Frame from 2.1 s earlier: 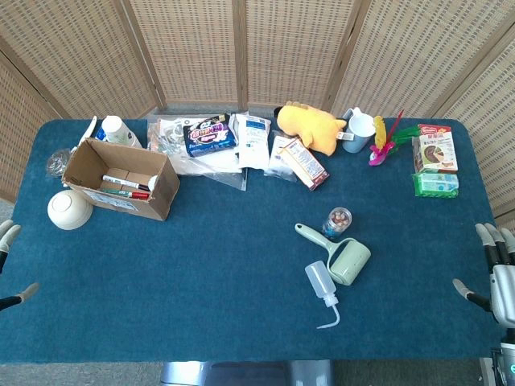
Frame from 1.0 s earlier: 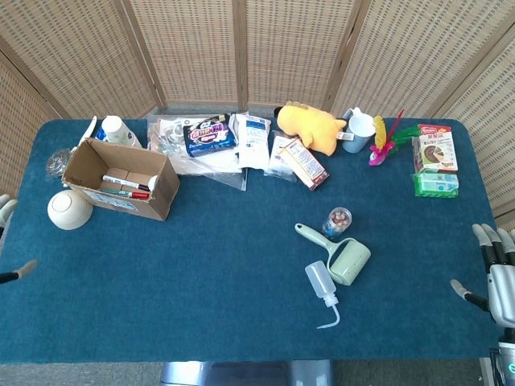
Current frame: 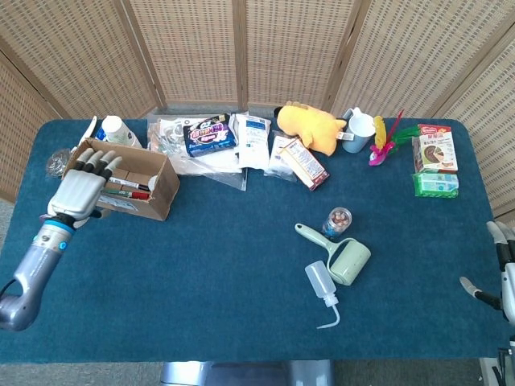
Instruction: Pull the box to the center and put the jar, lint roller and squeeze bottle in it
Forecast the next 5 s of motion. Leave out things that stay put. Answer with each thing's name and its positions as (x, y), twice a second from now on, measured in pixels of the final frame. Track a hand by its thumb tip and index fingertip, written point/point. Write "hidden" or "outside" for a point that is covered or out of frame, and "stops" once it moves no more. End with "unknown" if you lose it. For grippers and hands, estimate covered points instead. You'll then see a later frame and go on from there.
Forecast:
open cardboard box: (121, 179) (119, 181) (126, 179) (152, 183) (187, 192) (216, 196) (226, 194) (235, 191) stops
left robot hand: (109, 211)/(121, 158) (128, 213)/(136, 180) (145, 209)/(150, 189) (170, 213)/(178, 191) (199, 225)/(212, 199) (224, 230)/(238, 206) (236, 228)/(251, 202) (248, 224)/(264, 191) (253, 225)/(271, 179) (235, 215)/(255, 161) (173, 200)/(181, 138)

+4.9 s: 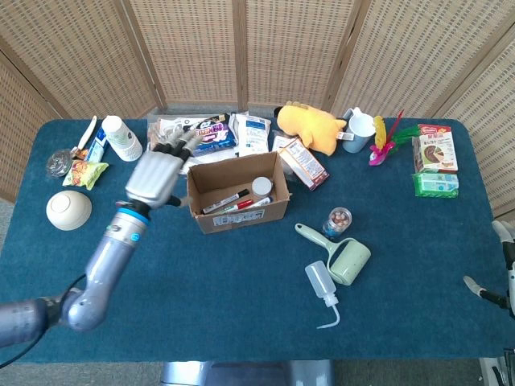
small clear jar: (337, 222) (337, 222) (337, 222) (337, 222) (337, 222) (339, 221) (345, 217) (341, 193) (306, 170) (266, 181) (256, 196)
left robot hand: (191, 199)/(201, 138) (103, 204)/(102, 139) (56, 247)/(44, 181) (56, 257)/(39, 192) (49, 257)/(29, 193) stops
right robot hand: (464, 277)/(493, 223) (455, 278)/(479, 223) (409, 262)/(417, 207) (354, 253)/(348, 203) (333, 244)/(327, 201) (335, 236)/(332, 201) (342, 230)/(342, 200) (338, 208)/(340, 176) (299, 185)/(304, 152) (263, 193)/(266, 154) (271, 195)/(270, 133)

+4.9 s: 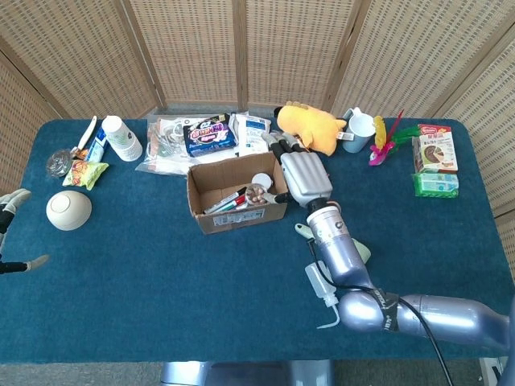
pale green lint roller: (340, 255) (340, 255) (340, 255) (340, 255) (340, 255) (340, 255) (342, 259) (341, 253) (356, 218) (344, 188) (298, 168)
left robot hand: (48, 257)/(30, 193) (51, 259)/(34, 194) (55, 259)/(39, 194) (56, 260)/(41, 195) (58, 260)/(44, 196) stops
right robot hand: (264, 195)/(263, 135) (299, 191)/(299, 127) (345, 216)/(343, 156) (372, 247)/(357, 193) (381, 262)/(357, 216) (370, 274)/(340, 236) (363, 274)/(342, 244) (362, 271)/(342, 238) (374, 243)/(361, 202) (364, 214)/(351, 170) (324, 188)/(304, 149)

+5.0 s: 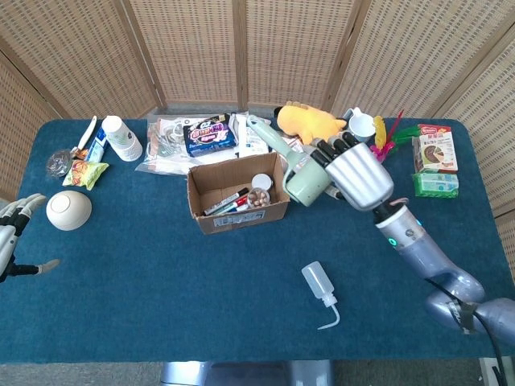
pale green lint roller: (298, 168) (290, 151) (283, 154) (271, 164) (259, 167) (255, 171) stops
right robot hand: (324, 188)/(304, 149) (314, 171)/(295, 134) (306, 174)/(285, 139) (294, 178)/(271, 151) (285, 178)/(257, 159) (282, 178)/(249, 169) (282, 177)/(236, 165) (291, 167)/(255, 149) (310, 174)/(283, 163) (321, 216)/(295, 208) (322, 258)/(301, 239)

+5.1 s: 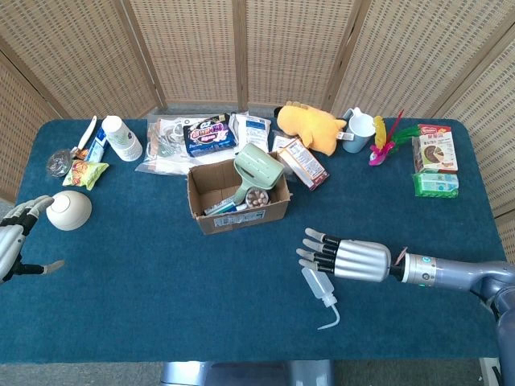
translucent squeeze bottle: (322, 289) (322, 289) (327, 287) (328, 283) (323, 276) (320, 242) (292, 212) (257, 204) (253, 189) (237, 201) (228, 197)
left robot hand: (64, 262)/(53, 199) (65, 263)/(54, 200) (62, 262)/(51, 199) (62, 262)/(51, 199) (63, 263)/(52, 199) (64, 264)/(55, 201) (63, 263)/(52, 199) (59, 261)/(46, 197) (51, 259)/(35, 194) stops
right robot hand: (322, 264)/(303, 242) (329, 274)/(301, 261) (330, 275)/(300, 267) (333, 271)/(306, 261) (332, 262)/(311, 249) (334, 256)/(311, 219) (301, 230)/(284, 191) (264, 222)/(250, 179) (266, 203)/(245, 173) (249, 216)/(236, 181) (237, 211)/(229, 177)

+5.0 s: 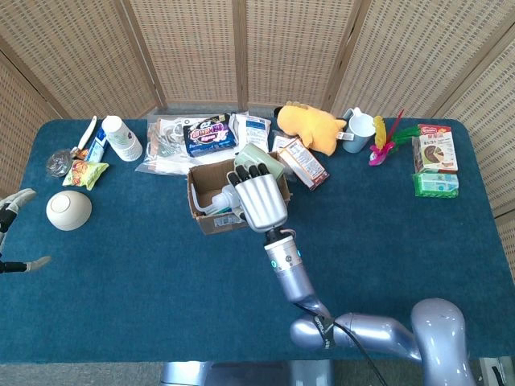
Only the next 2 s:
translucent squeeze bottle: (228, 197) (222, 199) (216, 202) (210, 209) (210, 209)
right robot hand: (237, 211)/(229, 177) (225, 214)/(224, 180) (220, 213)/(221, 169) (238, 201)/(244, 142) (300, 187)/(317, 126)

